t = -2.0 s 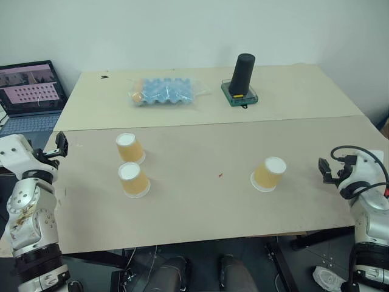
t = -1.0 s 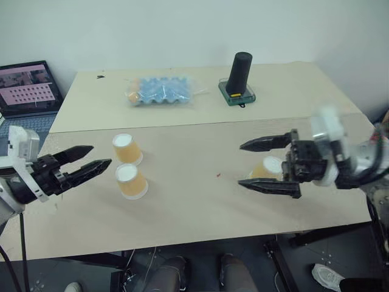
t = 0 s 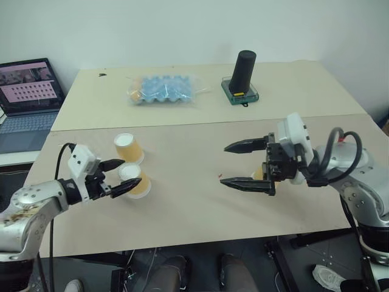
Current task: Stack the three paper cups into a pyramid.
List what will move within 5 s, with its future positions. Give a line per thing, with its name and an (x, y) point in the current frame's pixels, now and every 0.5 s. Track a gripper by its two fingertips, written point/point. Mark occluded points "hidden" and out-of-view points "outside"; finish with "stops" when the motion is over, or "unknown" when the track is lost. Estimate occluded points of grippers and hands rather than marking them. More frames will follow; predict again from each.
yellow paper cup: (134, 181) (133, 179) (160, 176) (194, 172) (229, 168) (230, 168) (228, 168) (233, 170) stops
yellow paper cup: (129, 148) (129, 148) (130, 148) (131, 148) (132, 148) (132, 148) hidden (140, 147) (138, 147) (141, 143) (157, 130)
yellow paper cup: (267, 175) (267, 175) (269, 175) (270, 175) (272, 175) (272, 175) (269, 175) (277, 177) stops
left gripper: (125, 161)/(142, 178) (129, 161)/(143, 175) (159, 158)/(171, 173) (196, 155)/(204, 171) (233, 151)/(238, 169) (230, 145)/(235, 167) (191, 93)/(214, 108) (116, 128)/(144, 127) (120, 133)/(148, 132) (127, 132)/(153, 131) (144, 115)/(168, 118)
right gripper: (219, 181)/(224, 150) (222, 176)/(228, 145) (228, 172)/(238, 143) (235, 167)/(250, 138) (243, 161)/(261, 134) (244, 159)/(263, 132) (237, 158)/(254, 132) (228, 159)/(242, 133) (229, 160)/(243, 134) stops

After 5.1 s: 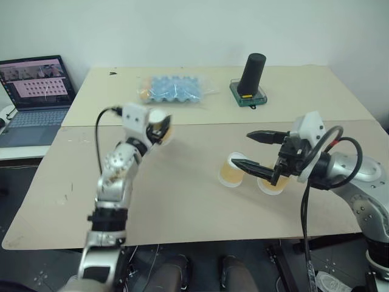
yellow paper cup: (160, 127) (193, 162) (198, 168) (202, 172) (198, 172) (195, 172) (195, 172) (195, 172) (198, 171) (202, 169) (204, 169)
left gripper: (148, 112)/(171, 115) (201, 144)/(208, 162) (208, 150)/(212, 170) (213, 153)/(216, 176) (205, 142)/(209, 167) (197, 136)/(201, 161) (189, 148)/(192, 171) (180, 159)/(184, 181) (183, 156)/(187, 177) (187, 152)/(191, 174) (187, 133)/(189, 158)
right gripper: (231, 159)/(246, 135) (240, 156)/(260, 134) (246, 154)/(266, 131) (250, 152)/(272, 129) (251, 153)/(272, 130) (252, 153)/(272, 130) (252, 153)/(273, 131) (253, 154)/(274, 131) (253, 155)/(274, 132) (254, 156)/(276, 132) (269, 163)/(291, 143)

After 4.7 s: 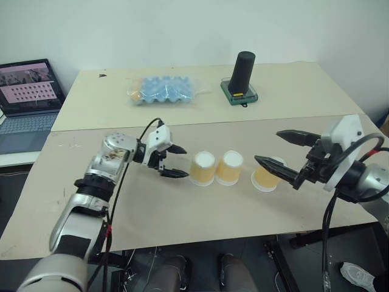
yellow paper cup: (269, 175) (272, 175) (268, 171) (264, 166) (261, 162) (262, 160) (263, 157) (267, 138) (239, 116) (225, 139) (219, 148)
left gripper: (187, 153)/(190, 175) (187, 119)/(188, 147) (184, 126)/(186, 153) (181, 132)/(183, 159) (179, 138)/(182, 164) (178, 137)/(182, 164) (178, 137)/(182, 163) (176, 142)/(181, 168) stops
right gripper: (254, 156)/(276, 133) (279, 168)/(301, 150) (271, 170)/(293, 155) (263, 171)/(285, 161) (257, 170)/(278, 162) (254, 159)/(277, 153) (253, 149)/(277, 144) (256, 130)/(278, 125) (228, 114)/(248, 98) (213, 138)/(229, 121) (205, 150)/(223, 129)

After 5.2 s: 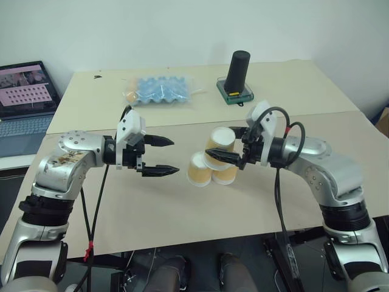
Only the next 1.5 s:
left gripper: (174, 144)/(180, 170) (174, 143)/(179, 169) (174, 142)/(179, 168) (164, 129)/(175, 151)
right gripper: (204, 151)/(224, 128) (208, 148)/(226, 127) (211, 138)/(228, 119) (337, 39)/(357, 31)

